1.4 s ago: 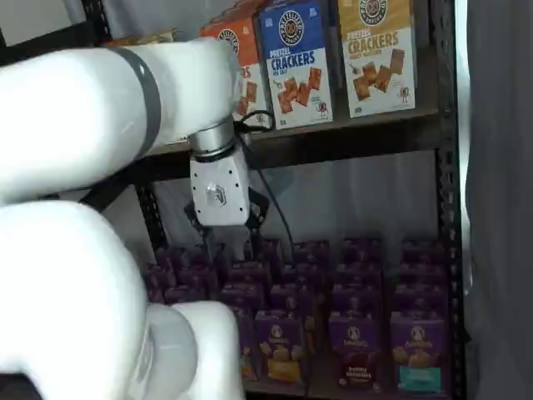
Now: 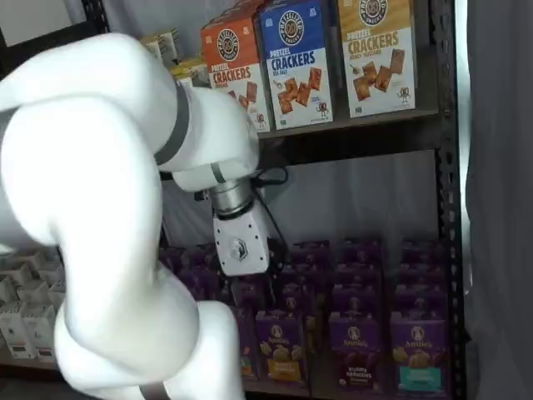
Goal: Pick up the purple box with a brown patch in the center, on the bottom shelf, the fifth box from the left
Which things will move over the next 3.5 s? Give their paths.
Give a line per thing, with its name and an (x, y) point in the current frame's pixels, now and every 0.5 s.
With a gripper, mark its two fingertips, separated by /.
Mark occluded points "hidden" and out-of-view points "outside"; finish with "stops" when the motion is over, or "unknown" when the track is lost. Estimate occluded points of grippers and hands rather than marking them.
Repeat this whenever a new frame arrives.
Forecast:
gripper: (240, 298)/(277, 294) (253, 312)/(290, 310) (270, 313)/(304, 313) (285, 318)/(319, 318) (300, 319)/(333, 319) (310, 314)/(342, 313) (319, 310)/(350, 310) (325, 308)/(356, 307)

